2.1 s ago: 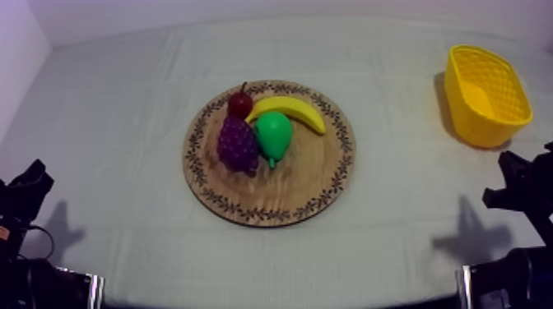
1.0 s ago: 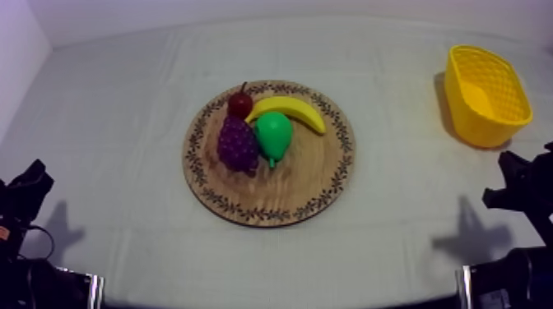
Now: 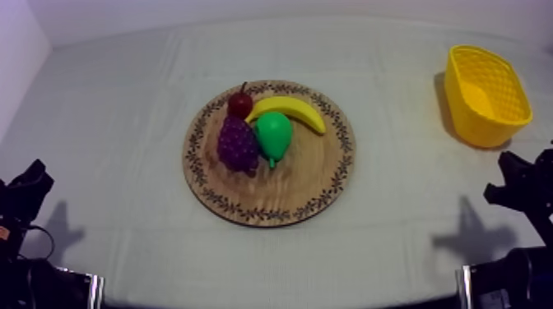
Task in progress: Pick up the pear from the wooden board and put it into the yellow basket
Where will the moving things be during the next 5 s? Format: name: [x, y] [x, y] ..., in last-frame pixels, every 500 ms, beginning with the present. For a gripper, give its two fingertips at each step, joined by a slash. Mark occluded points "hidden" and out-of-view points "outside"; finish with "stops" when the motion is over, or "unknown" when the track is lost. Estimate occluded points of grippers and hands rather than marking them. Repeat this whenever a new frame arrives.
robot's right gripper: [503, 154]/[504, 154] [515, 139]/[516, 139] [538, 38]/[539, 39] [408, 28]/[423, 25] [350, 110]/[389, 85] [325, 127]/[369, 100] [287, 135]/[335, 111] [263, 138]/[309, 115] [255, 142]/[300, 121] [257, 142]/[300, 122] [255, 142]/[295, 124]

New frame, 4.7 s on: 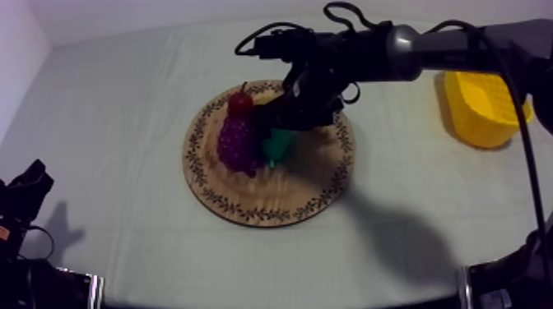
green pear: [274, 136] [275, 135] [278, 133] [280, 130] [351, 111] [438, 87] [507, 72] [498, 92] [480, 111] [478, 109] [476, 108]
purple grape bunch: [238, 145] [236, 144] [231, 145] stops
robot's right gripper: [256, 141]/[298, 122] [254, 142]/[293, 124] [253, 143]/[284, 129] [258, 137]/[287, 123] [311, 76]/[344, 69] [444, 16]/[476, 25] [481, 61]/[510, 73] [473, 77]/[505, 89] [470, 75]/[502, 86] [497, 81]/[499, 82] [501, 121]/[501, 121]

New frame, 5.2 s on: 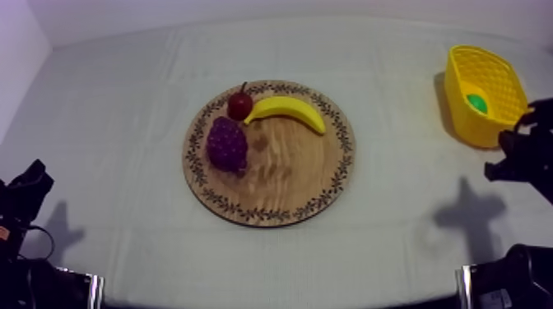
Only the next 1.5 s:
robot's right gripper: [501, 137]/[502, 137] [502, 155]/[503, 155] [512, 155]/[513, 155] [513, 154]/[514, 154]

